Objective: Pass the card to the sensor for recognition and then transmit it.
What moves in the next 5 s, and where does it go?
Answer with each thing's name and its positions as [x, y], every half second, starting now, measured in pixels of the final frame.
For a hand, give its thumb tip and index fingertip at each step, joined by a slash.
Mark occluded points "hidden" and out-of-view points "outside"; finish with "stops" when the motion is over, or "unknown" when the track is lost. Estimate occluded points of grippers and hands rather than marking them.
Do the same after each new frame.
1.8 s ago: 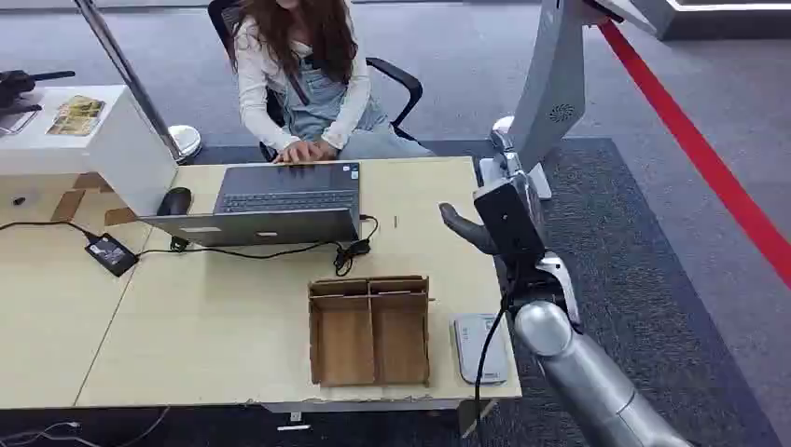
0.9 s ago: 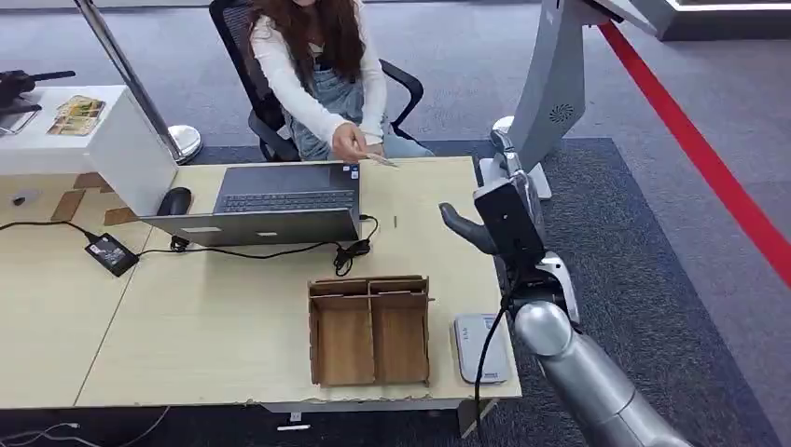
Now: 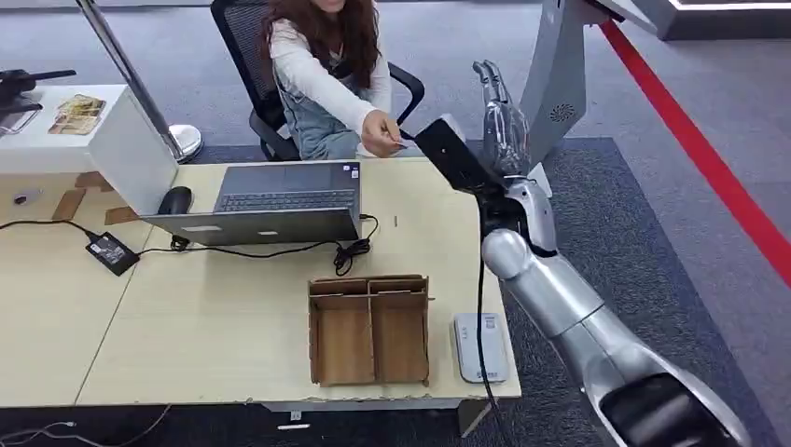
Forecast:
gold patterned card: [408, 146] hidden [412, 144] [409, 140] [420, 125] [535, 158] [519, 198] [504, 238] [494, 266] [492, 278] [489, 285]
robot hand: [438, 133]/[476, 64] [403, 133]/[431, 64] [409, 140]/[400, 116] [414, 138]/[413, 123] [424, 127]/[423, 109] [535, 164]/[535, 147] [522, 202]/[520, 185] [509, 240]/[506, 224] [499, 267]/[496, 251] [495, 279]/[494, 263] [492, 285]/[493, 269]
human hand on the left: [400, 140]/[400, 147] [392, 128]/[388, 137] [397, 135]/[394, 143] [397, 132]/[394, 142] [392, 114]/[392, 122] [363, 137]/[366, 147] stops

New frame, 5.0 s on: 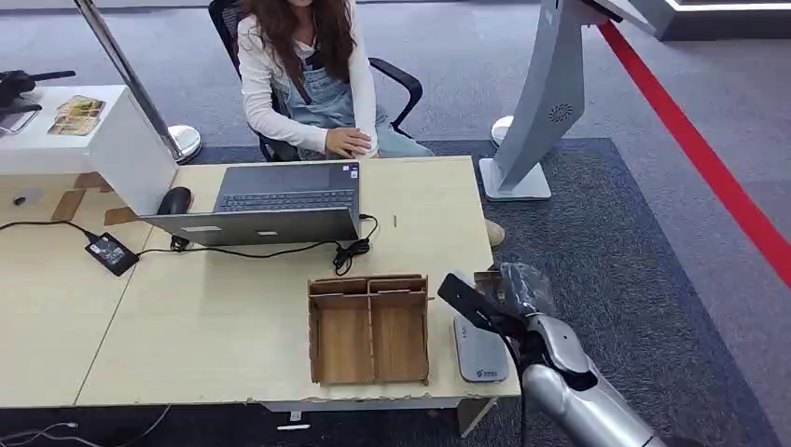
gold patterned card: [489, 285] [483, 290] [487, 211] [412, 125] [362, 98] [339, 105] [343, 112] hidden hidden hidden hidden
robot hand: [492, 285]/[493, 269] [487, 289]/[487, 272] [488, 211]/[488, 195] [414, 126]/[409, 102] [366, 97]/[362, 71] [344, 103]/[343, 79] [350, 110]/[347, 72] [342, 117]/[344, 54] [381, 156]/[386, 90] [438, 211]/[442, 159] [427, 230]/[427, 192]
human hand on the left: [367, 136]/[370, 146] [367, 136]/[370, 146] [367, 136]/[370, 146] [348, 105]/[361, 99] [335, 102]/[344, 100] [330, 111]/[328, 124] [337, 110]/[334, 123] [347, 120]/[347, 130] [344, 136]/[344, 145] [334, 152]/[332, 161] [335, 152]/[333, 161]

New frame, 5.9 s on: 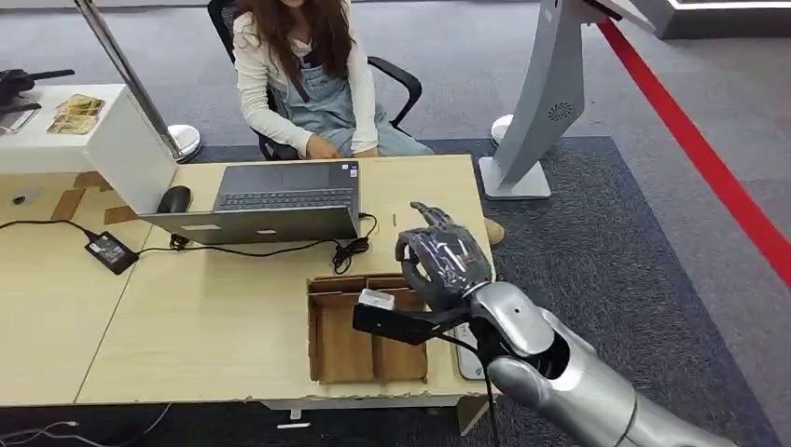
robot hand: [407, 264]/[399, 252] [404, 284]/[392, 233] [404, 297]/[390, 230] [403, 304]/[391, 244] [396, 308]/[384, 249] [387, 305]/[376, 251] [383, 306]/[373, 257] [381, 307]/[372, 258] [381, 308]/[374, 260] [383, 309]/[378, 264] [384, 309]/[379, 265]

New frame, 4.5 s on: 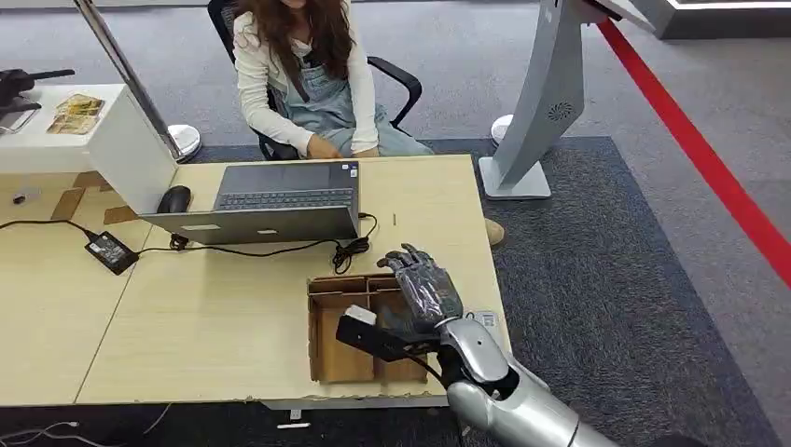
robot hand: [383, 309]/[378, 264] [384, 309]/[379, 265] [395, 303]/[390, 262] [401, 300]/[396, 263] [402, 300]/[396, 271] [397, 302]/[390, 271] [391, 303]/[385, 272] [387, 304]/[381, 273] [387, 304]/[382, 274] [387, 304]/[383, 274] [390, 301]/[387, 280]

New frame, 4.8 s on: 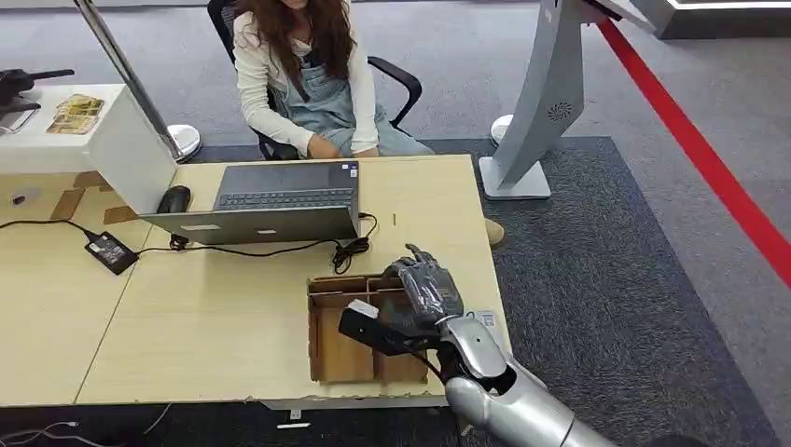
dark gold card: [394, 294] [394, 294] [394, 294] [400, 274] [418, 185] [393, 73] hidden hidden hidden hidden hidden
robot hand: [388, 304]/[384, 275] [393, 296]/[392, 286] [393, 296]/[392, 286] [398, 274]/[395, 262] [413, 185]/[412, 174] [387, 72]/[386, 57] [380, 93]/[384, 59] [374, 115]/[383, 62] [417, 150]/[436, 112] [522, 227]/[520, 197] [506, 238]/[542, 205]
human hand on the left: [337, 152]/[335, 161] [337, 152]/[335, 161] [337, 152]/[335, 161] [342, 149]/[340, 158] [363, 114]/[367, 136] [370, 58]/[374, 70] [365, 80]/[367, 91] [360, 102]/[359, 112] [340, 138]/[337, 147] [335, 151]/[332, 160] [338, 151]/[336, 160]

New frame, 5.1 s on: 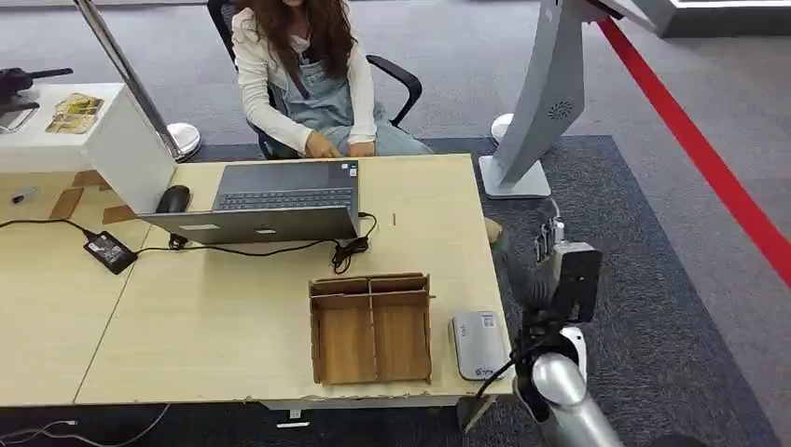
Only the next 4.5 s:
robot hand: [497, 237]/[544, 204] [477, 279]/[518, 219] [481, 290]/[521, 226] [484, 289]/[524, 227] [484, 288]/[526, 226] [487, 288]/[529, 223] [489, 288]/[532, 223] [498, 282]/[527, 232] [517, 267]/[508, 258] [507, 267]/[507, 248]

